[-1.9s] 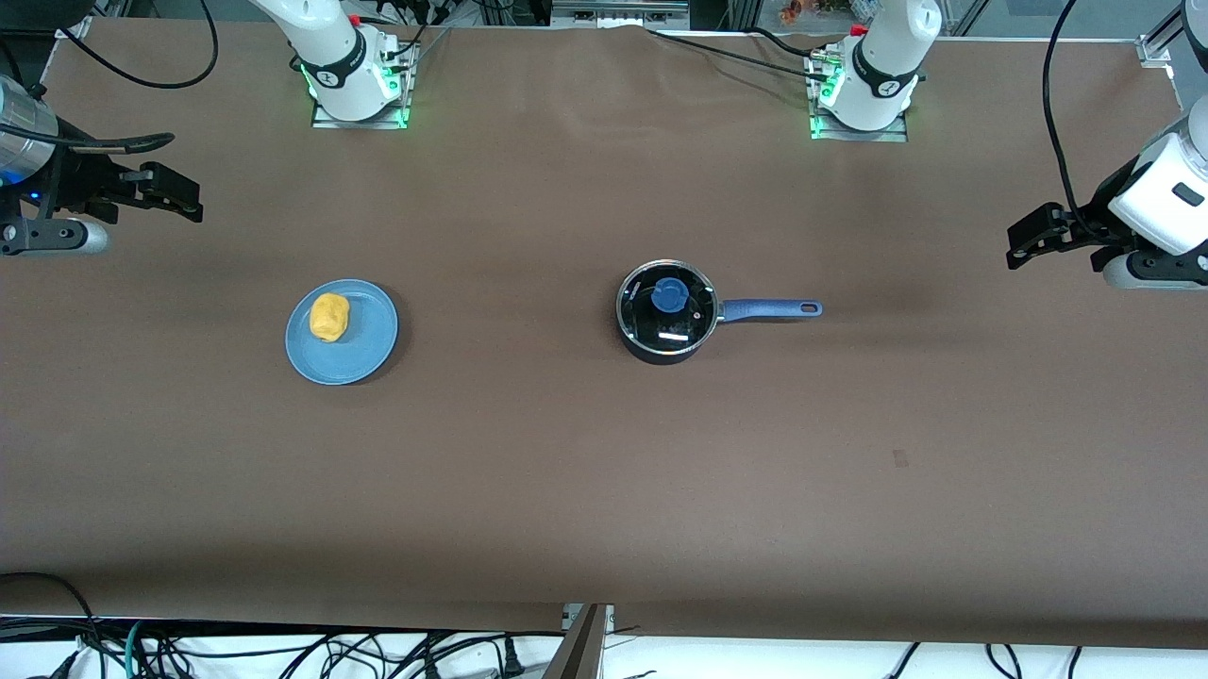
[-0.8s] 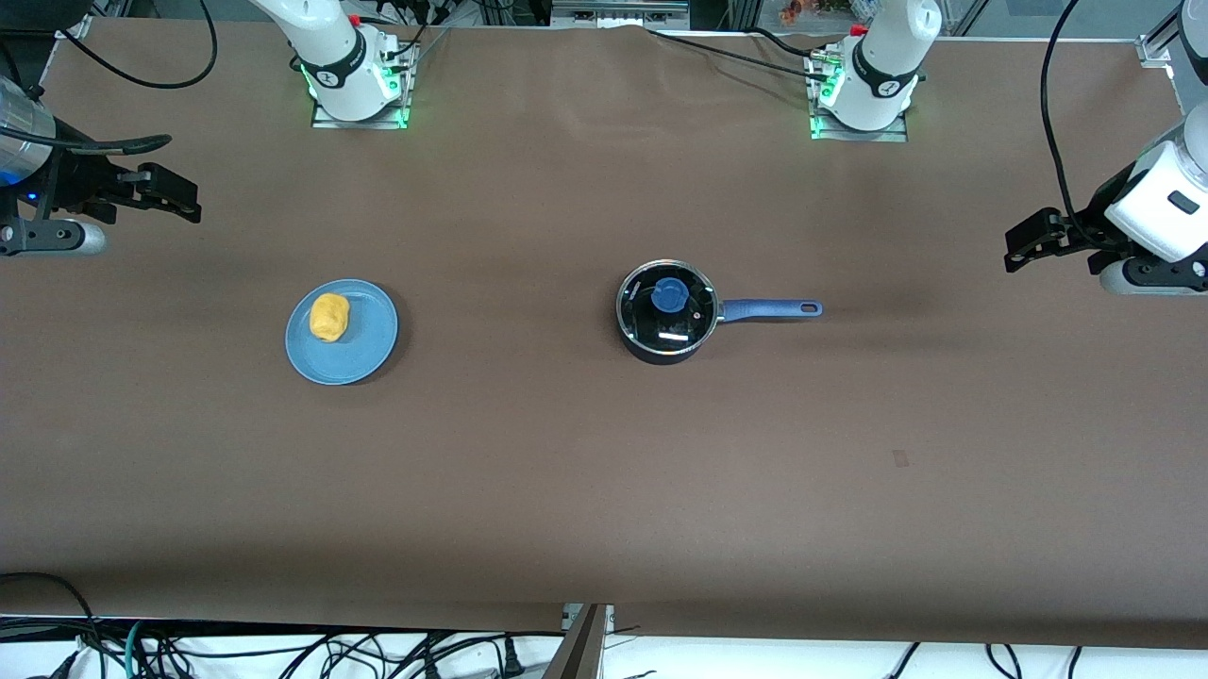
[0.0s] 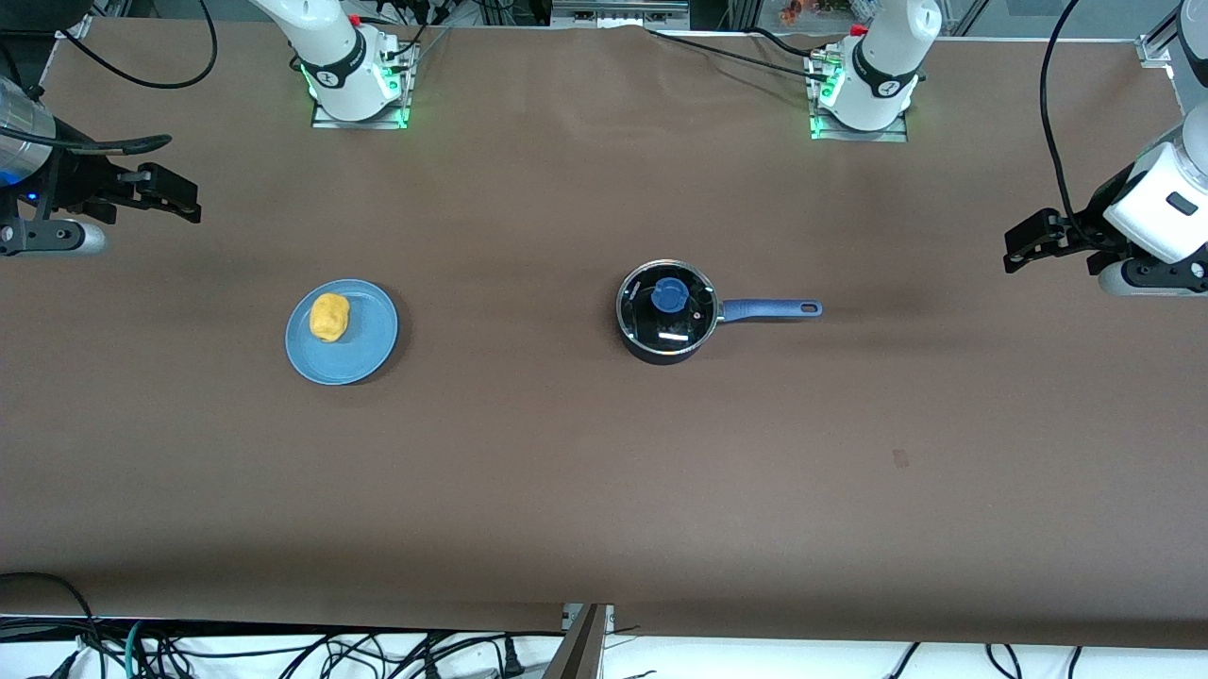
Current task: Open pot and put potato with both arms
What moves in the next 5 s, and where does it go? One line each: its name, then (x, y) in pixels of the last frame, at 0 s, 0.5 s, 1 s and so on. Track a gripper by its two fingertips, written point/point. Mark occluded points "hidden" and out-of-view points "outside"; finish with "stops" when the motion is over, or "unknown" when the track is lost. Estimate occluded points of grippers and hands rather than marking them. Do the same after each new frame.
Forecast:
robot's left gripper: (1009, 265)/(1085, 266) (1009, 265)/(1085, 266) (1009, 265)/(1085, 266) (1009, 265)/(1085, 266) (997, 273)/(1071, 274) (949, 289)/(1017, 292) (872, 269)/(938, 270) (730, 290)/(789, 285) (637, 295)/(690, 292) stops
robot's right gripper: (118, 217)/(195, 216) (119, 217)/(196, 216) (126, 225)/(202, 224) (141, 244)/(214, 244) (177, 286)/(244, 286) (235, 329)/(293, 327) (265, 330)/(318, 329) (289, 327)/(339, 325) (296, 324)/(344, 323) (307, 324)/(344, 324) (312, 327)/(342, 327)

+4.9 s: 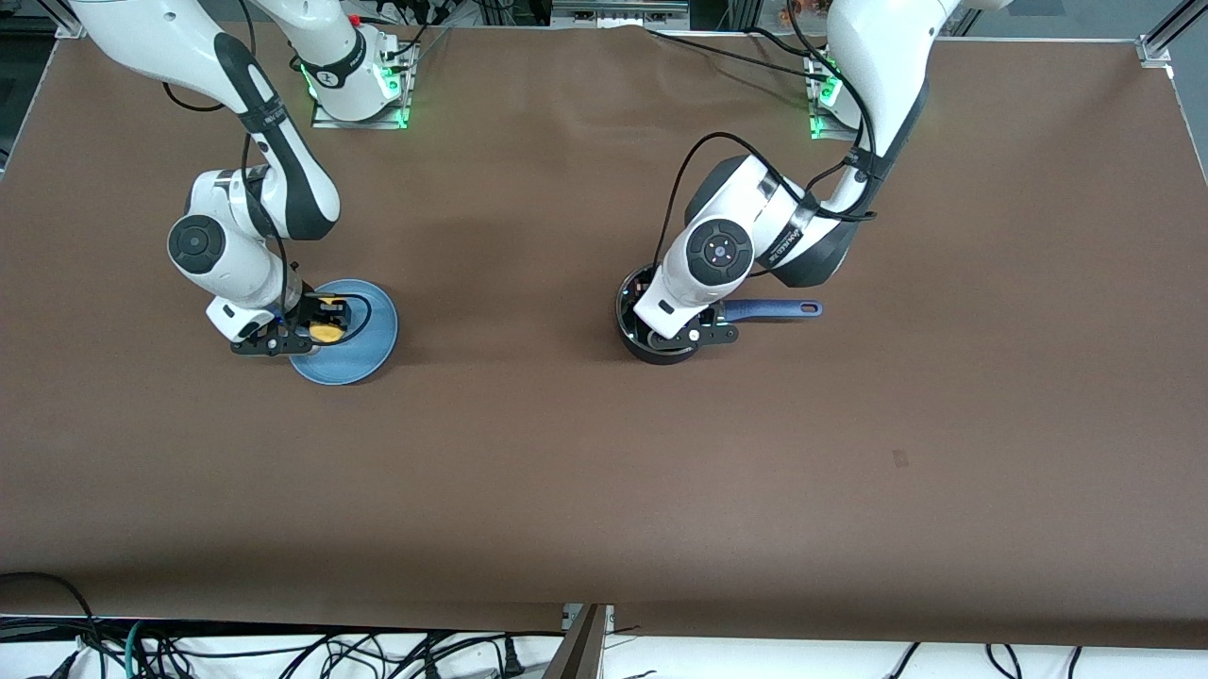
yellow potato: (328, 317) (328, 317) (328, 317) (328, 320) (330, 331) (381, 332) (489, 319) (625, 302) (652, 309) (658, 313) (673, 323)
glass lid with blue knob: (668, 306) (668, 306) (668, 306) (668, 306) (676, 299) (735, 304) (831, 304) (919, 308) (913, 332) (892, 359) (886, 366)
robot's left gripper: (645, 296)/(696, 292) (645, 294)/(690, 290) (649, 293)/(685, 291) (649, 293)/(685, 291) (659, 282)/(695, 280) (702, 284)/(740, 281) (834, 291)/(876, 294) (914, 288)/(956, 293) (907, 313)/(943, 320) (883, 344)/(917, 352) (876, 353)/(925, 366)
robot's right gripper: (312, 327)/(342, 327) (313, 328)/(342, 327) (314, 328)/(343, 327) (314, 332)/(344, 331) (314, 339)/(344, 337) (346, 341)/(378, 338) (469, 321)/(501, 324) (616, 302)/(646, 311) (646, 311)/(675, 319) (643, 311)/(671, 318) (631, 311)/(679, 322)

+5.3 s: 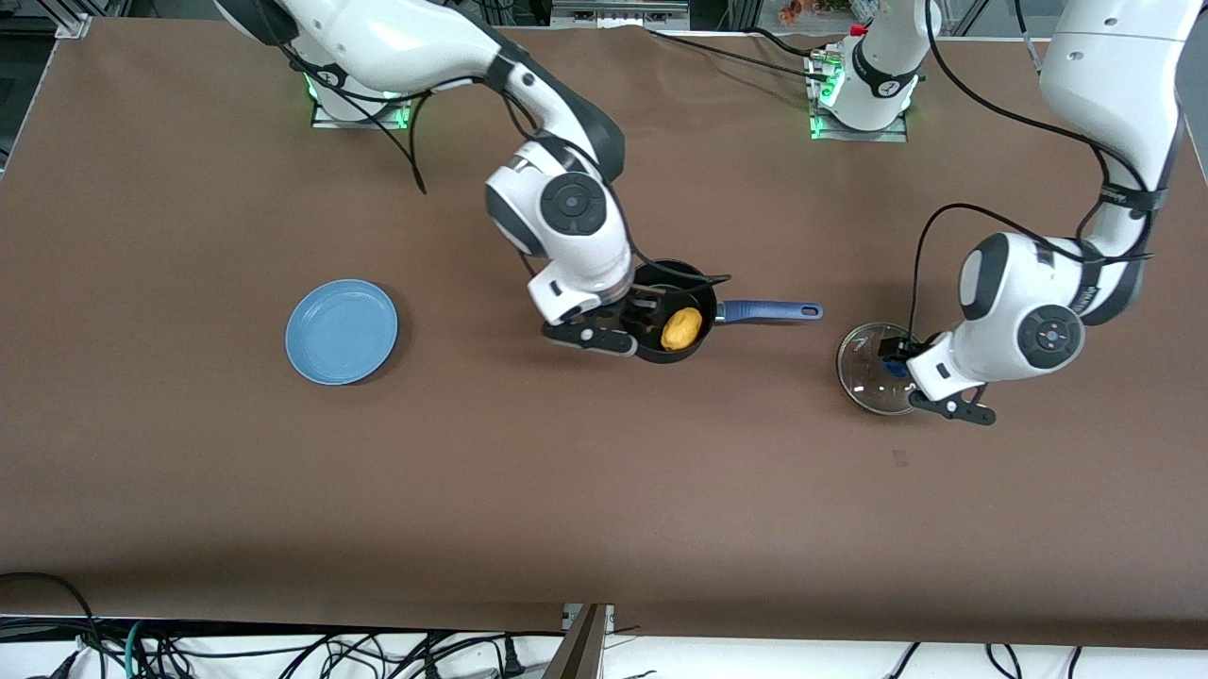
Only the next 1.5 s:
robot's left gripper: (887, 356)/(937, 369) (939, 337)/(1002, 353) (988, 255)/(1068, 270) (978, 242)/(1057, 259)
robot's right gripper: (591, 318)/(644, 328) (425, 350)/(490, 344) (234, 340)/(307, 327) (136, 257)/(217, 251)

